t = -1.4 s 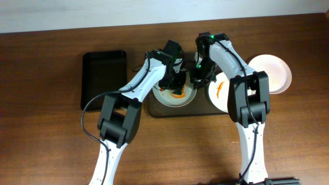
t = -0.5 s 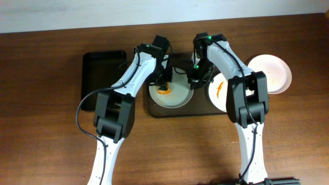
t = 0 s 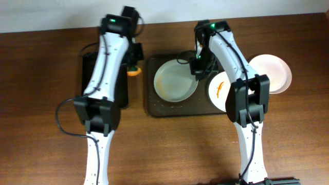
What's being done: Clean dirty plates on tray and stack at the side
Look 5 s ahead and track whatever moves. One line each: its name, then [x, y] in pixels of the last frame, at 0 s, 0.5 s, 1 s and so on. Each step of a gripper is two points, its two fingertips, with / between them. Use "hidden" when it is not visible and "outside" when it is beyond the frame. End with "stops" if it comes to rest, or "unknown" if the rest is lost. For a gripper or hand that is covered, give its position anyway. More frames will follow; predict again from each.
green and orange sponge: [134, 69] [144, 72] [154, 76] [164, 79] [165, 78] [150, 68] [147, 68] stops
pale grey plate: [176, 81] [175, 80] [175, 79] [175, 78] [172, 77] [190, 65] [233, 62] [284, 62] [272, 72] [269, 73] [269, 73]
cream white plate: [232, 91] [232, 91] [232, 91] [232, 91] [232, 91] [232, 91] [232, 91] [232, 91] [232, 91] [226, 90] [214, 88]
robot's left gripper: [133, 66]/[133, 66] [114, 67]/[114, 67] [129, 65]/[129, 65] [168, 76]/[168, 76] [153, 77]/[153, 77] [147, 61]/[147, 61] [148, 61]/[148, 61] [147, 66]/[147, 66] stops
robot's right gripper: [199, 79]/[199, 79] [190, 57]/[191, 57] [202, 79]/[202, 79] [195, 81]/[196, 81] [192, 81]/[192, 81] [214, 58]/[214, 58] [215, 51]/[215, 51] [305, 75]/[305, 75] [262, 71]/[274, 82] [250, 99]/[259, 103] [231, 95]/[239, 97]

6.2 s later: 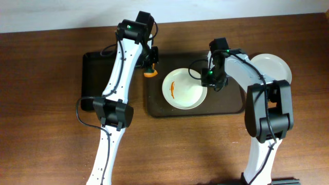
green and orange sponge: [150, 71] [167, 75] [177, 91] [178, 91] [179, 91] [177, 92] [172, 90] [154, 79] [137, 67] [121, 64] [119, 74]
cream white plate: [185, 88] [186, 85] [183, 89] [183, 89] [182, 88] [182, 88] [183, 87] [187, 80] [190, 73] [202, 61] [224, 48]
robot's left gripper: [151, 67]/[151, 67] [169, 71]/[169, 71] [174, 89]/[188, 89] [171, 79]/[173, 79] [179, 84]/[184, 84] [184, 87]/[184, 87] [166, 87]/[166, 87] [167, 74]/[167, 74] [147, 69]/[147, 69] [109, 64]/[109, 64] [85, 61]/[108, 51]
robot's right gripper: [203, 86]/[210, 86] [206, 87]/[206, 87] [203, 89]/[203, 89] [203, 88]/[203, 88] [203, 88]/[203, 88] [203, 88]/[203, 88] [201, 88]/[201, 88] [201, 88]/[201, 88] [200, 89]/[200, 89] [225, 58]/[225, 58] [240, 50]/[240, 50]

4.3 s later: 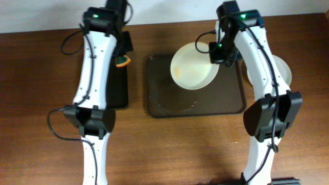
green and orange sponge: [122, 60] [119, 71] [117, 81] stops
cream white plate: [194, 66] [216, 52] [239, 39] [246, 45] [265, 69] [268, 72] stops
robot's left gripper: [118, 53]/[118, 53] [98, 79]/[120, 72] [87, 61]/[110, 52] [87, 61]/[111, 51] [87, 61]/[111, 51] [87, 61]/[111, 51] [87, 61]/[111, 51] [87, 61]/[111, 52] [87, 61]/[111, 52] [87, 61]/[111, 52] [102, 76]/[127, 77]
robot's right gripper: [219, 61]/[219, 61] [228, 55]/[228, 55] [265, 29]/[265, 29] [260, 34]/[260, 34] [289, 77]/[295, 82] [246, 90]/[271, 96] [232, 119]/[256, 125] [219, 120]/[244, 108] [226, 112]/[252, 109] stops

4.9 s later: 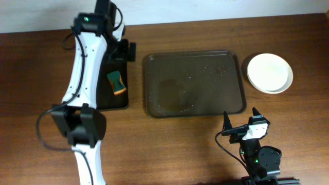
robot's left gripper: [109, 56]/[134, 57] [96, 109]/[121, 109] [80, 123]/[108, 122] [72, 124]/[101, 120] stops

